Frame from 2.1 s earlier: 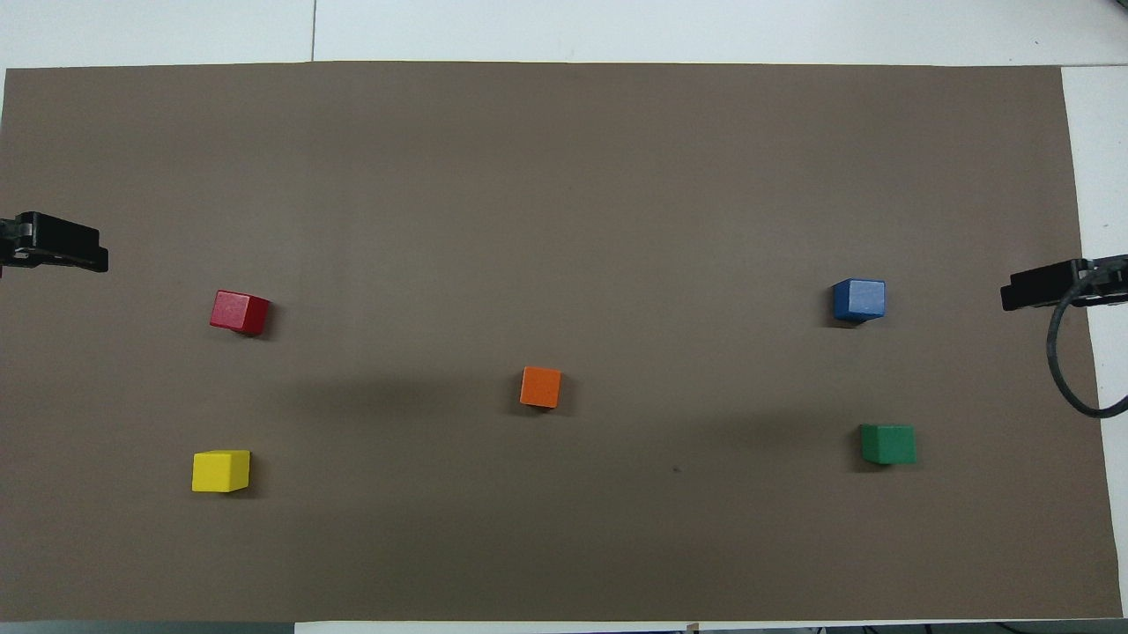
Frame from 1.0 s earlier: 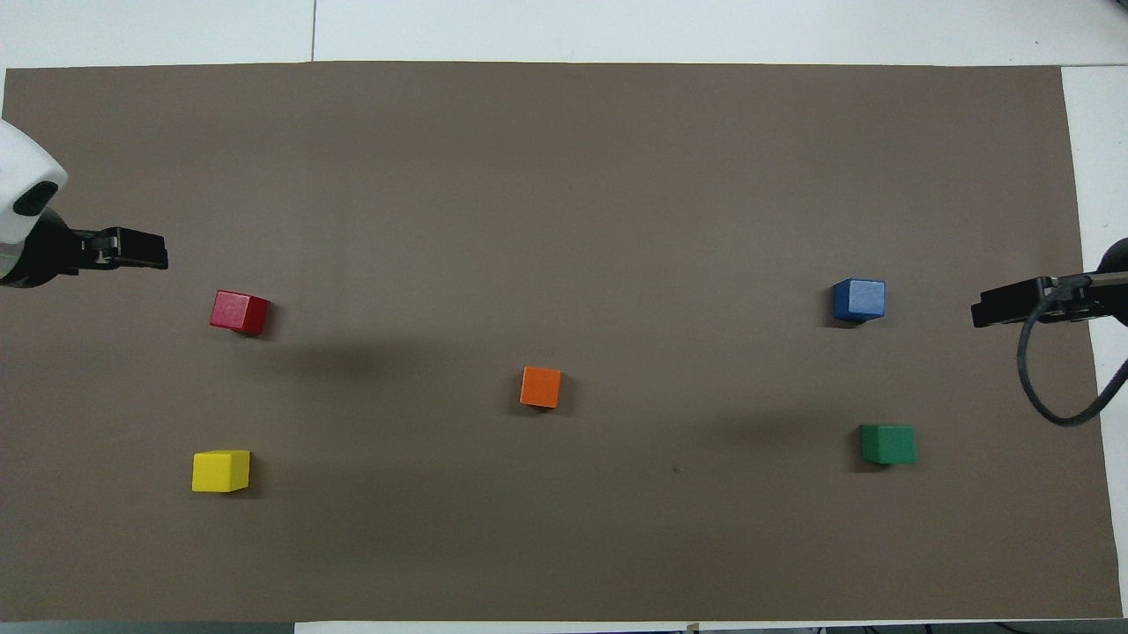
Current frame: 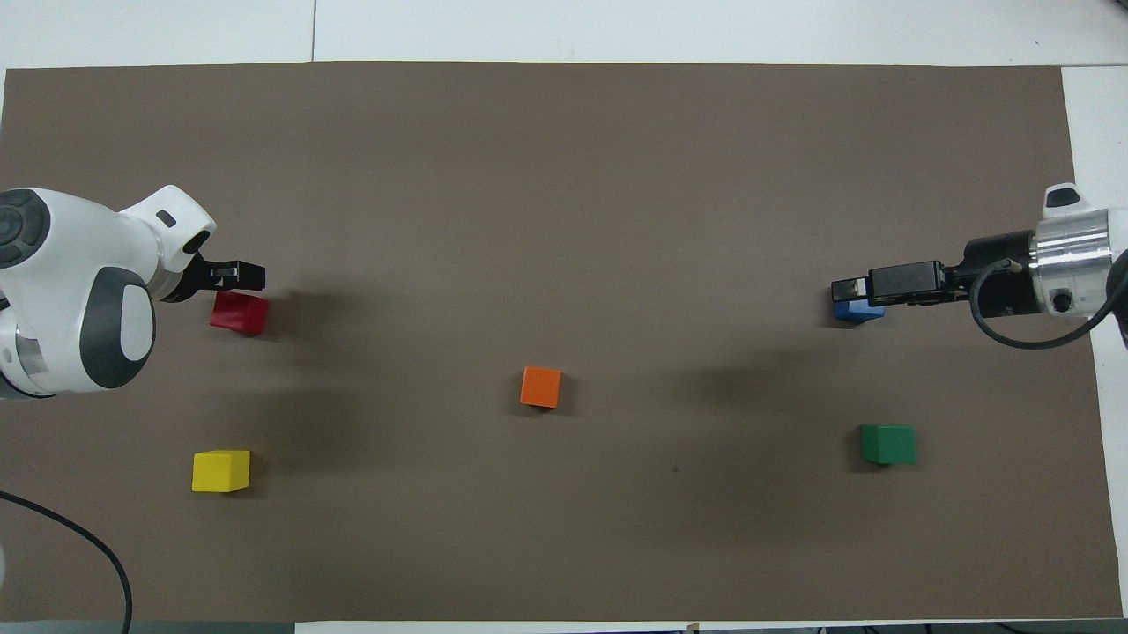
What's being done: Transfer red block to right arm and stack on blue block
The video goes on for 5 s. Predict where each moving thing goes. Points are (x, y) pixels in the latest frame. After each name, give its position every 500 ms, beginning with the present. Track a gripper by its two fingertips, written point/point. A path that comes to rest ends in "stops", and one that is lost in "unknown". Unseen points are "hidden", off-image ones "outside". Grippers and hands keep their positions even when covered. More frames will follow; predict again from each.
red block: (240, 313) (240, 313) (240, 313) (248, 303) (403, 314) (523, 301) (553, 308) (563, 321) (561, 329) (550, 329) (549, 323)
robot's left gripper: (254, 280)/(191, 282) (265, 295)/(204, 296) (264, 309)/(225, 312) (295, 270)/(258, 292) (433, 284)/(408, 333) (530, 269)/(525, 326) (549, 278)/(555, 333) (560, 301)/(573, 352) (560, 308)/(574, 359) (531, 283)/(553, 370) (352, 259)/(328, 347)
robot's right gripper: (865, 297)/(832, 292) (791, 286)/(784, 278) (691, 283)/(706, 275) (609, 297)/(650, 285) (584, 309)/(643, 279) (546, 325)/(611, 291) (539, 326)/(612, 294) (520, 333)/(594, 304) (523, 323)/(568, 307) (511, 324)/(553, 308) (504, 310)/(539, 294)

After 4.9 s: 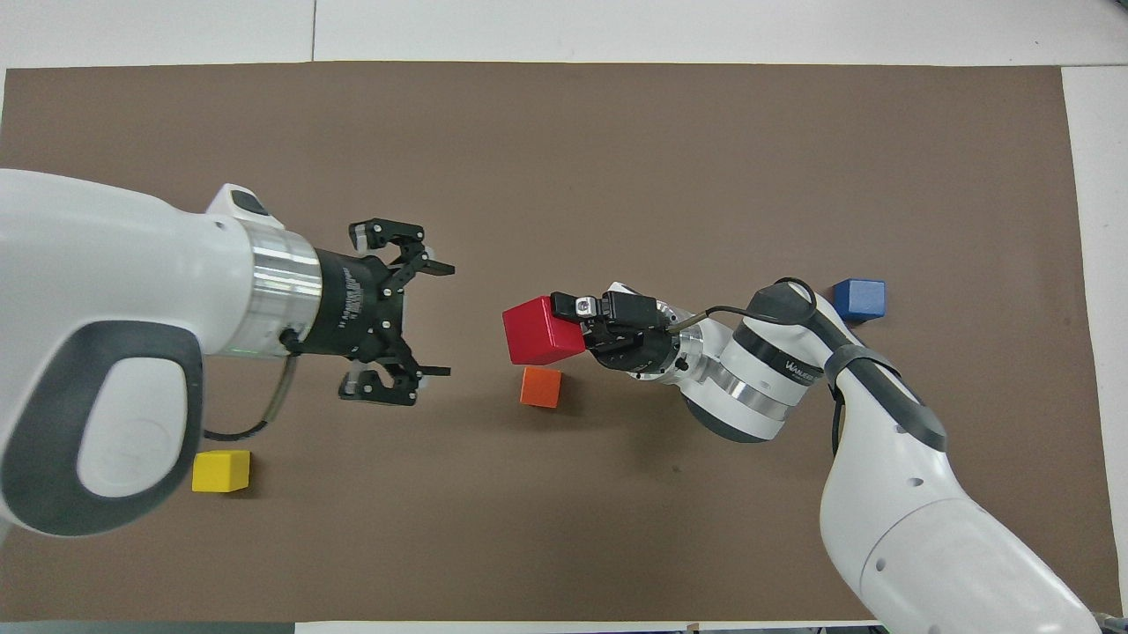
red block: (545, 329) (569, 301) (642, 300) (719, 317) (825, 310) (889, 304) (890, 296) (882, 289) (874, 289) stops
robot's left gripper: (392, 264)/(379, 356) (226, 233)/(167, 293) (132, 240)/(33, 261) (89, 229)/outside (109, 245)/(8, 258) (128, 234)/(27, 246) (125, 251)/(21, 263) (127, 291)/(23, 303) (157, 283)/(61, 297) stops
robot's right gripper: (505, 315)/(544, 300) (537, 290)/(559, 273) (620, 289)/(616, 274) (719, 301)/(689, 302) (844, 289)/(799, 297) (916, 287)/(867, 290) (905, 285)/(861, 288) (906, 273)/(863, 276) (895, 271)/(853, 274) (900, 274)/(858, 275) (891, 276)/(849, 276)

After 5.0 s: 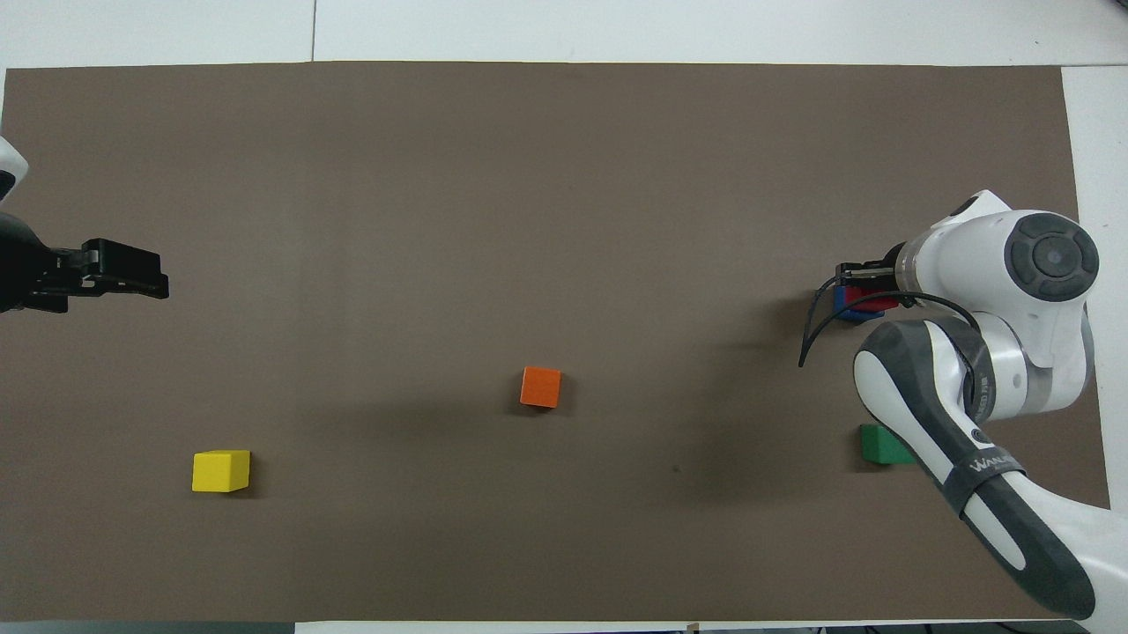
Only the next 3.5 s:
robot's right gripper: (891, 276)/(849, 276) (908, 272)/(840, 273) (948, 236)/(870, 241) (1021, 274)/(931, 286) (1088, 278)/(991, 287) (1095, 275)/(997, 284) (1100, 311)/(1002, 319) (1121, 320)/(1020, 328)

